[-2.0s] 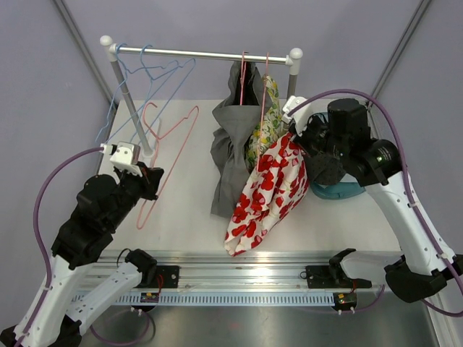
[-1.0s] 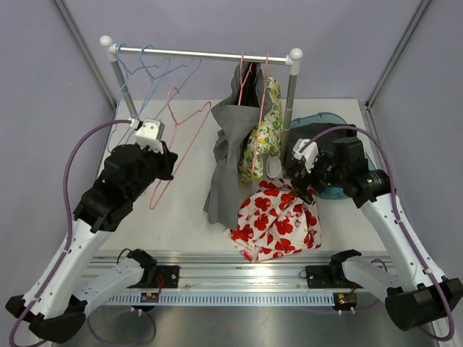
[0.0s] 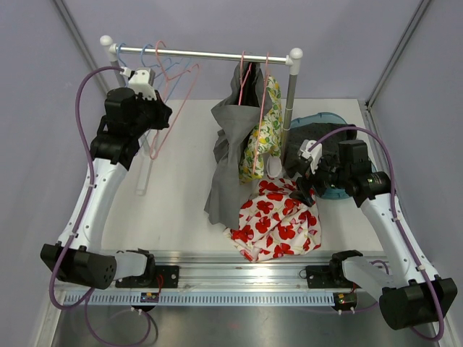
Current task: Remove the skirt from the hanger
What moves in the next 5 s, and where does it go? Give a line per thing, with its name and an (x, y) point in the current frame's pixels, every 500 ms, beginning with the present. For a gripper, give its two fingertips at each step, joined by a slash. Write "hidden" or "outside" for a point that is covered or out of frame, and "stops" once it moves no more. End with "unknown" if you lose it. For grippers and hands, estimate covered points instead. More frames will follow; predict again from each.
white skirt with red flowers: (276, 220) (276, 220) (279, 214) (283, 207) (290, 196) (326, 143) (361, 124) (350, 133) (334, 152) (334, 156) (334, 156)
robot's left gripper: (170, 110)/(170, 110) (147, 116)/(174, 118) (152, 160)/(177, 167) (161, 170)/(183, 182) (161, 171)/(183, 185) (161, 171)/(183, 185) (161, 172)/(183, 186) (161, 171)/(183, 186) (162, 170)/(184, 185) (166, 167)/(186, 181) (173, 141)/(192, 150)
robot's right gripper: (290, 195)/(301, 174) (289, 201)/(298, 179) (291, 209)/(297, 191) (291, 211)/(291, 211) (311, 143)/(311, 143) (373, 68)/(373, 68) (406, 54)/(406, 54) (344, 99)/(344, 99) (321, 150)/(321, 150) (320, 172)/(321, 171) (327, 154)/(348, 144)

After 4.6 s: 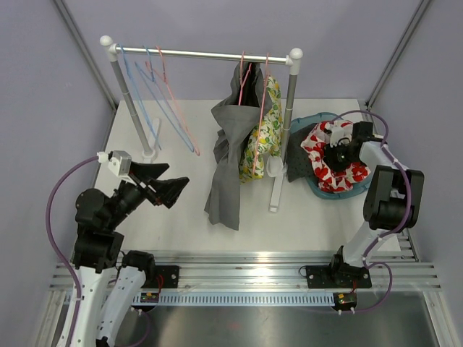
gray skirt: (234, 146) (234, 146) (234, 145) (233, 143) (224, 139) (216, 137) (193, 175) (182, 202) (185, 207) (190, 211) (195, 217)
pink wire hanger: (171, 100) (173, 101) (174, 101) (175, 101) (173, 101) (170, 101) (166, 100) (166, 97) stops
pink wire hanger: (243, 105) (243, 105) (243, 104) (241, 100) (236, 96) (222, 94) (203, 134) (201, 173) (209, 187) (215, 195) (219, 197)
robot's left gripper: (169, 164)/(188, 177) (184, 130)/(204, 139) (230, 95)/(249, 100) (243, 90)/(244, 90) (239, 86)/(240, 86) (224, 86)/(225, 86) (197, 132)/(197, 132) (191, 180)/(192, 181) (199, 193)/(199, 193) (204, 200)/(204, 200) (206, 199)/(206, 199)
robot's right gripper: (320, 172)/(322, 171) (327, 151)/(349, 140) (305, 173)/(319, 160) (305, 173)/(319, 159) (306, 174)/(319, 159) (307, 173)/(320, 159) (305, 176)/(316, 162) (279, 175)/(285, 154) (264, 186)/(269, 161) (261, 189)/(270, 166) (273, 187)/(273, 187)

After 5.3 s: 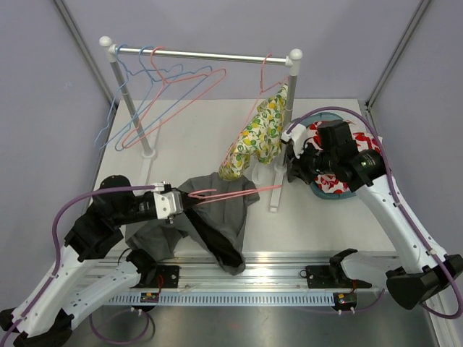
pink wire hanger: (221, 197) (235, 183) (264, 143) (225, 141) (191, 147) (186, 127) (193, 94) (196, 99) (190, 101) (196, 103) (197, 103)
robot's left gripper: (206, 198)/(206, 199) (228, 183)/(228, 184) (246, 146)/(246, 147) (216, 140)/(216, 141) (179, 143)/(179, 144) (187, 114)/(188, 114) (193, 78)/(194, 78) (194, 82)/(199, 83) (165, 97)/(193, 107) (148, 158)/(174, 170) (138, 166)/(166, 175)
robot's right gripper: (289, 173)/(289, 173) (292, 185)/(302, 165) (336, 155)/(366, 141) (322, 166)/(347, 153) (302, 181)/(320, 164) (299, 187)/(314, 169) (298, 188)/(313, 170) (298, 189)/(313, 170) (286, 226)/(280, 199) (238, 239)/(219, 219) (214, 249)/(195, 235)

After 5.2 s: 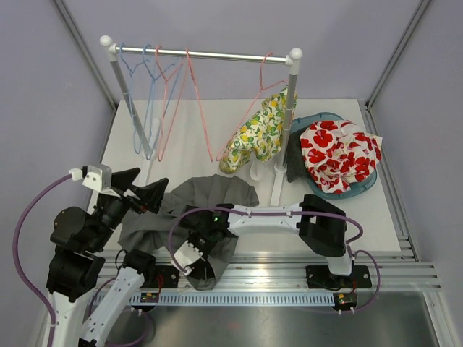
gray skirt: (191, 224) (237, 215) (300, 176) (338, 126) (351, 127) (338, 154) (336, 156) stops
pink wire hanger: (198, 103) (194, 103) (194, 103) (192, 102) (193, 101) (194, 100) (193, 99) stops
pink wire hanger: (256, 106) (256, 106) (256, 106) (256, 106) (256, 106) (256, 106) (256, 106) (256, 106) (255, 106) (253, 103) (248, 98)
robot's left gripper: (140, 168)/(167, 177) (139, 169)/(166, 178) (141, 166)/(168, 175) (140, 166)/(168, 176) (143, 167)/(170, 176) (147, 164)/(173, 175) (172, 146)/(193, 157) (214, 111)/(236, 125) (243, 106)/(257, 116) (251, 105)/(251, 105) (245, 98)/(245, 98)
robot's right gripper: (202, 242)/(202, 242) (243, 217)/(243, 217) (323, 120)/(323, 120) (399, 63)/(399, 63) (367, 91)/(367, 91) (331, 146)/(331, 146) (323, 162)/(331, 160) (329, 142)/(350, 130) (308, 165)/(319, 154) stops

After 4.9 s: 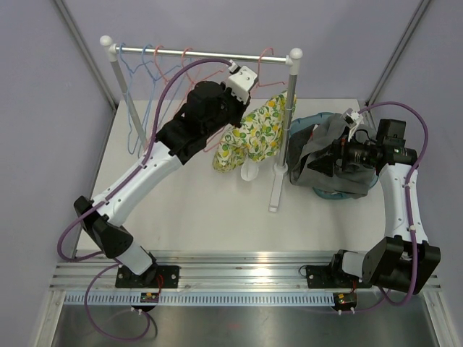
lemon-print skirt: (253, 134) (249, 122) (233, 150) (225, 173) (227, 178) (226, 180) (245, 176) (279, 164) (288, 175) (254, 190) (248, 198)
pink wire hanger: (251, 100) (238, 92) (221, 119) (210, 151) (214, 157) (215, 159) (215, 166) (209, 171) (204, 169) (200, 160) (203, 132)
robot's left gripper: (248, 101)/(248, 102) (235, 93)/(235, 93) (217, 122)/(217, 122) (208, 152)/(208, 152) (211, 159)/(212, 159) (213, 158)/(213, 159) (211, 166)/(211, 166) (205, 170)/(205, 170) (200, 173)/(201, 173) (195, 160)/(195, 161) (200, 137)/(200, 137)
robot's right gripper: (308, 165)/(319, 153) (308, 165)/(318, 154) (306, 168)/(315, 155) (261, 172)/(272, 158) (238, 173)/(253, 164) (239, 168)/(239, 168) (257, 147)/(257, 147) (295, 120)/(295, 120) (297, 126)/(297, 126) (274, 167)/(276, 162) (283, 191)/(291, 172)

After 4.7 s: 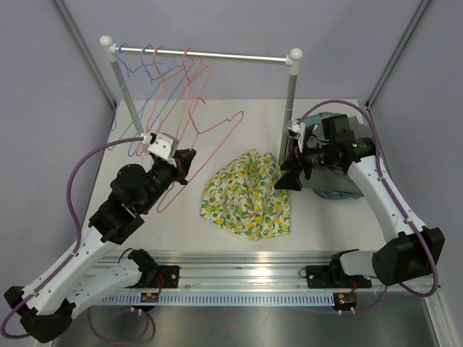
lemon-print skirt: (248, 198) (248, 198) (248, 198) (248, 198) (248, 198) (247, 197) (250, 194) (282, 173) (338, 137) (357, 130) (344, 123)
pink wire hanger: (200, 150) (207, 116) (203, 101) (200, 103) (206, 103) (207, 103) (205, 104) stops
robot's left gripper: (194, 150)/(195, 151) (203, 116)/(203, 117) (199, 98)/(199, 98) (195, 98)/(208, 100) (168, 119)/(197, 132) (168, 174)/(192, 191) (173, 180)/(195, 199) stops
robot's right gripper: (275, 186)/(281, 169) (284, 188)/(293, 170) (284, 188)/(294, 169) (285, 189)/(293, 169) (284, 208)/(282, 181) (264, 212)/(256, 188) (255, 203)/(255, 203) (300, 132)/(300, 132) (379, 77)/(379, 77) (397, 85)/(397, 85) (351, 94)/(351, 94)

